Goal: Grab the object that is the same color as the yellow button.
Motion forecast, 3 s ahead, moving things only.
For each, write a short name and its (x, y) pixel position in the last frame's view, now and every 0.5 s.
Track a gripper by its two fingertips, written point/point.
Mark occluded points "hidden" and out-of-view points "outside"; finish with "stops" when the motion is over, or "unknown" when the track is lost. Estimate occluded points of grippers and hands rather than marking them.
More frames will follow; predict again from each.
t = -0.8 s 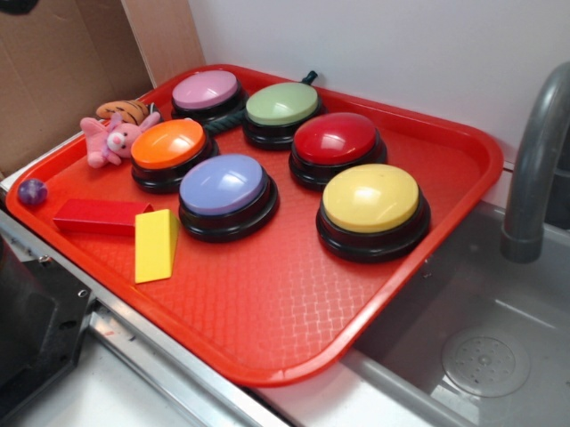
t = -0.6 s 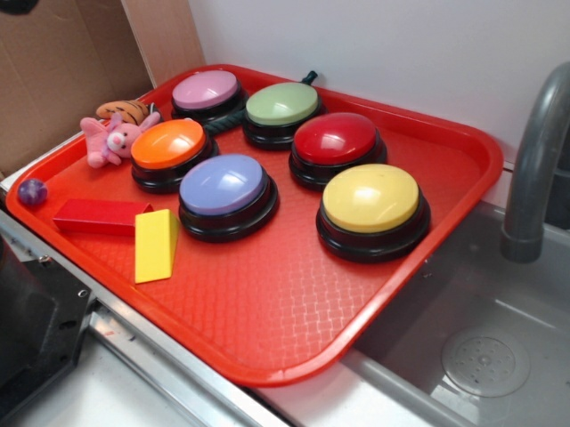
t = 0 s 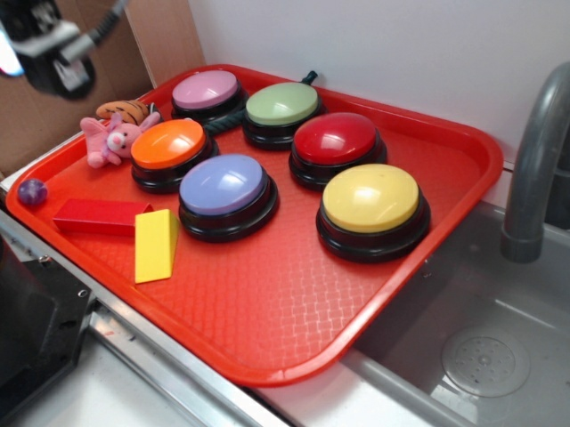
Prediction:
yellow wedge block: (155, 246) (155, 246) (155, 246) (155, 246) (150, 235) (144, 222) (140, 214)
robot's right gripper: (26, 71)/(77, 86) (90, 162)/(148, 172) (122, 208)/(180, 220) (128, 235)/(187, 246) (144, 245)/(197, 252) (147, 241)/(193, 253) (150, 156)/(191, 176)

